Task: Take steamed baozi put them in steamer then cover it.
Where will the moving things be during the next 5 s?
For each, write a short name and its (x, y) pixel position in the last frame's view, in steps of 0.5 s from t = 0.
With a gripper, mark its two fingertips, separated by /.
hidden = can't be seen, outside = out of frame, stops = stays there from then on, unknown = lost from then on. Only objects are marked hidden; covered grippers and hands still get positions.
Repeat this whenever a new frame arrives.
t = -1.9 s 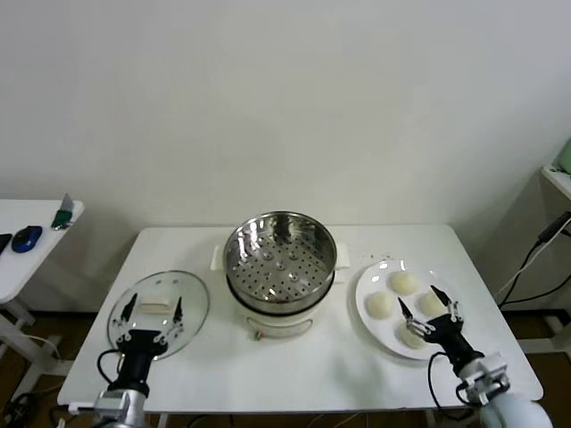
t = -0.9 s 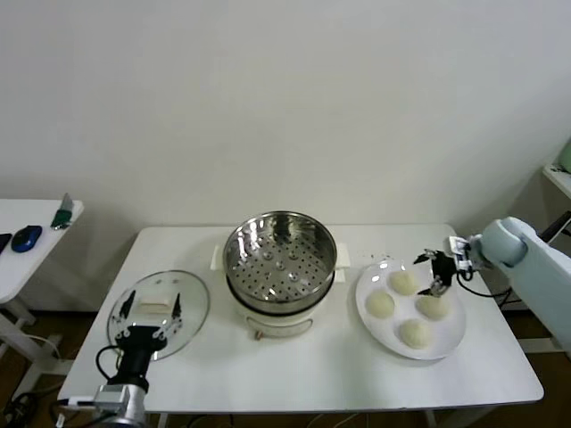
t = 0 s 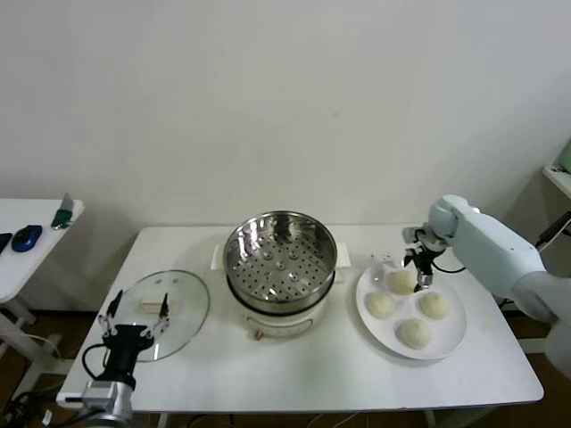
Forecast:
white baozi: (403, 283) (403, 283) (403, 275) (380, 246) (336, 204) (291, 222) (286, 233) (282, 243) stops
robot's left gripper: (121, 290)/(165, 293) (118, 292)/(162, 294) (115, 295)/(159, 297) (114, 295)/(159, 297) (124, 296)/(167, 301) (129, 295)/(171, 302) (127, 289)/(169, 297) (123, 288)/(165, 296) (119, 290)/(162, 298) (121, 293)/(164, 300) (117, 298)/(160, 304)
robot's right gripper: (406, 266)/(415, 292) (403, 270)/(412, 294) (403, 268)/(412, 290) (380, 219)/(395, 240) (317, 197)/(343, 210) (275, 221)/(304, 224) (271, 236)/(298, 236) (268, 241)/(299, 241) (283, 213)/(314, 221) (354, 222)/(373, 249) (385, 271)/(398, 300)

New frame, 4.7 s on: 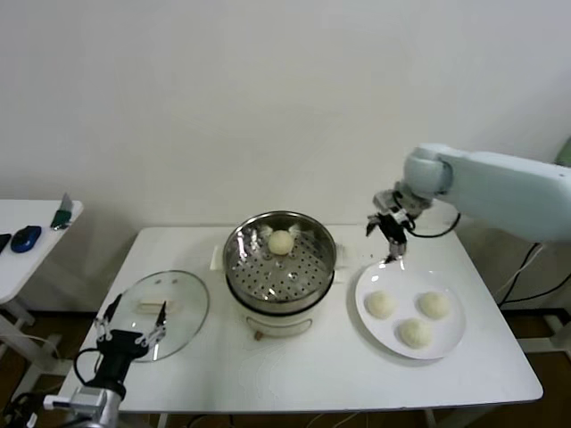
white baozi: (380, 305) (380, 305) (380, 305) (380, 304) (376, 292) (353, 245) (303, 229) (267, 250) (257, 261) (255, 266) (255, 266)
robot's left gripper: (120, 294)/(164, 301) (116, 303)/(160, 308) (115, 309)/(159, 315) (115, 311)/(159, 316) (115, 312)/(159, 317) (125, 302)/(169, 309) (129, 300)/(172, 308) (123, 301)/(167, 308) (118, 296)/(163, 302) stops
robot's right gripper: (375, 244)/(390, 273) (385, 283)/(397, 312) (381, 290)/(391, 318) (379, 293)/(388, 317) (376, 282)/(383, 306) (352, 217)/(356, 241) (299, 214)/(302, 239) (266, 242)/(270, 266) (258, 248)/(263, 275) (266, 242)/(273, 269) (328, 237)/(340, 266)

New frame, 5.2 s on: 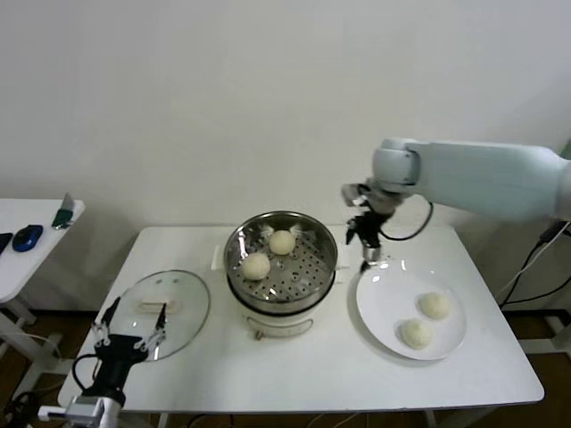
white baozi: (415, 333) (415, 333) (415, 333) (415, 333) (413, 332) (401, 299) (370, 250) (318, 249) (303, 268) (287, 286) (287, 286)
robot's left gripper: (118, 297)/(163, 303) (115, 300)/(161, 304) (116, 303)/(161, 307) (117, 302)/(161, 306) (116, 302)/(161, 306) (118, 305)/(162, 310) (117, 306)/(162, 310) (115, 309)/(160, 313) stops
robot's right gripper: (359, 248)/(372, 278) (408, 288)/(423, 320) (418, 311)/(432, 342) (412, 319)/(426, 349) (409, 319)/(422, 345) (392, 282)/(411, 305) (355, 234)/(384, 249) (292, 251)/(323, 253) (270, 279)/(300, 275) (271, 290)/(305, 283) (274, 268)/(309, 266)

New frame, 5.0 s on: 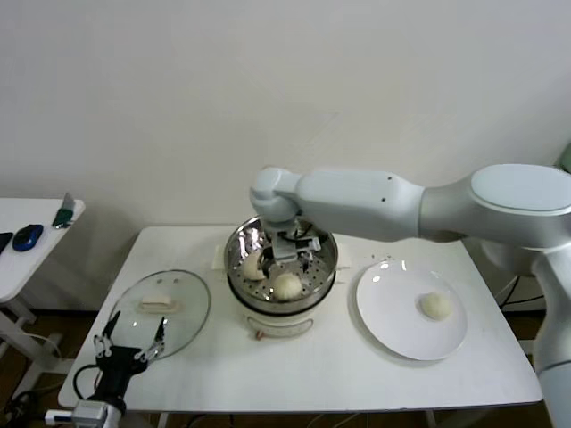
white baozi: (434, 306) (434, 306) (434, 306) (434, 306) (434, 306) (433, 302) (410, 270) (364, 224) (313, 229) (308, 254) (309, 257)
robot's left gripper: (119, 311)/(162, 316) (118, 306)/(162, 311) (116, 303)/(161, 308) (119, 303)/(164, 308) (118, 305)/(163, 310) (117, 306)/(162, 311) (120, 302)/(165, 308) (124, 301)/(169, 307) (124, 294)/(169, 301) (124, 292)/(167, 300) (126, 289)/(169, 297)
robot's right gripper: (273, 272)/(308, 268) (328, 228)/(358, 249) (410, 252)/(425, 282) (435, 283)/(447, 312) (430, 290)/(440, 319) (431, 295)/(438, 318) (410, 262)/(416, 285) (360, 211)/(364, 235) (311, 221)/(315, 244) (307, 246)/(312, 269) (309, 246)/(314, 272)

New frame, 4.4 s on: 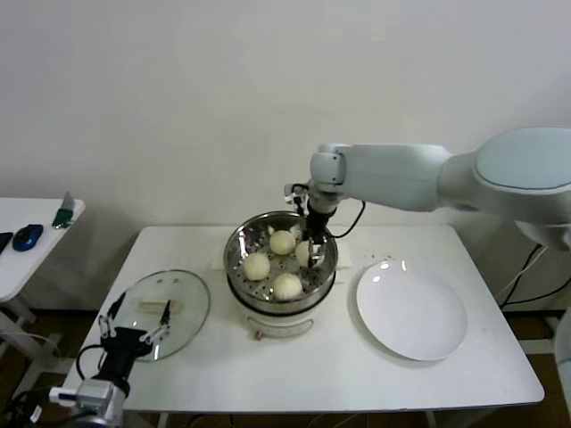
robot's left gripper: (124, 293)/(168, 300) (126, 289)/(169, 297) (125, 288)/(168, 295) (121, 285)/(164, 292) (121, 284)/(165, 292) (122, 282)/(163, 298) (133, 285)/(155, 308) (155, 291)/(162, 313) (159, 290)/(161, 311) (157, 282)/(159, 303) (157, 274)/(160, 294)
robot's right gripper: (307, 244)/(312, 267) (308, 248)/(314, 272) (307, 240)/(312, 267) (307, 211)/(308, 240) (325, 175)/(311, 203) (379, 172)/(351, 188) (443, 216)/(410, 222) (454, 265)/(421, 269) (450, 280)/(416, 284) (449, 285)/(416, 289) (445, 290)/(412, 295)

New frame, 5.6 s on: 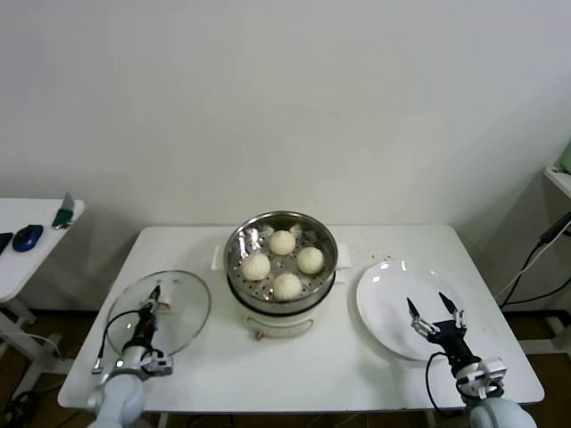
glass lid with white handle: (159, 315) (148, 311) (123, 300) (129, 273) (175, 262) (227, 254) (275, 247) (282, 254) stops
robot's left gripper: (160, 285)/(160, 290) (153, 282)/(153, 284) (122, 267)/(123, 269) (122, 234)/(123, 236) (182, 217)/(183, 220) (239, 208)/(240, 211) (274, 213)/(274, 216) (283, 218)/(283, 221) (282, 222)/(282, 225) (281, 222)/(281, 225) (278, 221)/(278, 228)
robot's right gripper: (440, 291)/(408, 296) (441, 287)/(409, 293) (443, 281)/(410, 288) (439, 273)/(408, 280) (435, 269)/(404, 276) (445, 272)/(413, 278) (453, 277)/(421, 282) stops

